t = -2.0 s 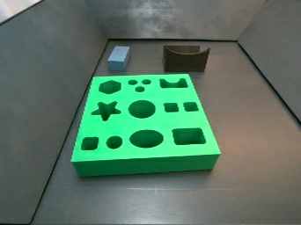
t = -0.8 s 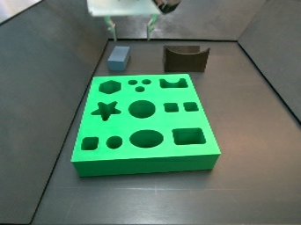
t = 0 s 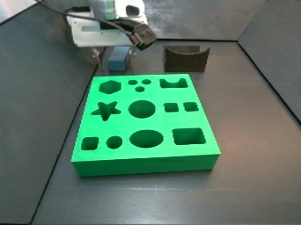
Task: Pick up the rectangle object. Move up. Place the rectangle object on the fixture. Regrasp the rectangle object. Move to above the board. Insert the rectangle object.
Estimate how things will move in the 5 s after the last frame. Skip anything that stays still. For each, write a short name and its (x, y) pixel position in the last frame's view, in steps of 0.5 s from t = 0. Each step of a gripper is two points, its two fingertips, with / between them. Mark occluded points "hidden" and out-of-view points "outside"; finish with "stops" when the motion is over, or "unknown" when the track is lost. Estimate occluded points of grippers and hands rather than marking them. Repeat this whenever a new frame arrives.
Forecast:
blue rectangular block: (119, 58) (115, 58) (117, 56) (118, 55) (117, 43) (116, 31) (114, 16) hidden hidden hidden hidden
gripper: (130, 65)/(104, 66) (123, 67)/(111, 67) (124, 65)/(113, 66) (125, 64)/(114, 64) (124, 51)/(112, 52) (124, 42)/(111, 42) (122, 24)/(109, 25) (121, 5)/(106, 6) outside outside outside

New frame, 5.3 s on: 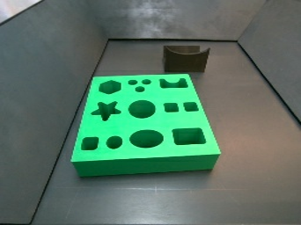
blue rectangular block: hidden hidden (174, 4) (183, 7) (186, 18) (185, 38) (185, 44) (186, 50) stops
gripper: outside (175, 3)/(160, 4) (185, 5)/(170, 6) (196, 5)/(181, 6) (196, 20)/(182, 20) (194, 43)/(182, 42) (195, 47)/(182, 47) (205, 45)/(176, 44) (210, 22)/(179, 21) (215, 5)/(182, 3) (217, 2)/outside

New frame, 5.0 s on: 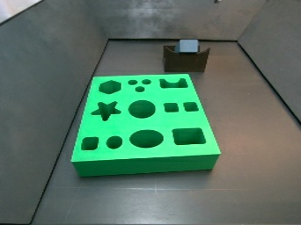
blue rectangular block: (186, 51) (186, 51) (186, 51) (186, 51) (186, 51) (186, 51) (186, 51) (186, 51) (185, 51) (190, 27) (194, 6)
gripper: (217, 2)/outside (215, 3)/outside (213, 2)/outside outside outside outside (202, 23)/(172, 22) (199, 42)/(171, 42) (192, 50)/(179, 50) (197, 31)/(184, 30) (202, 4)/(188, 3)

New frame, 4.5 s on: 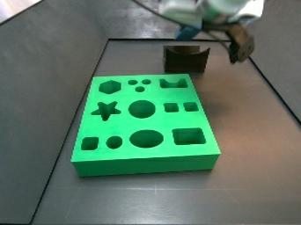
blue rectangular block: (190, 27) (194, 6) hidden hidden hidden hidden hidden (147, 1) (171, 6) (183, 28) (189, 60)
gripper: (197, 31)/(184, 30) (202, 4)/(188, 3) outside outside outside outside outside outside outside (202, 10)/(170, 10) (204, 52)/(174, 55)

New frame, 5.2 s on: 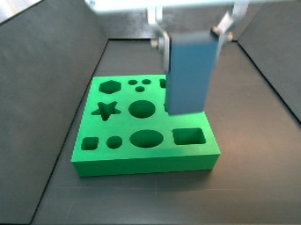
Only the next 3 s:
blue rectangular block: (190, 74) (191, 92) (198, 107) (199, 111) (199, 111) (192, 113) (188, 120)
gripper: (204, 66)/(175, 69) (204, 86)/(178, 89) (209, 99)/(185, 102) (212, 105)/(188, 108) (211, 104)/(186, 107) (204, 107)/(180, 109) (199, 115)/(175, 117)

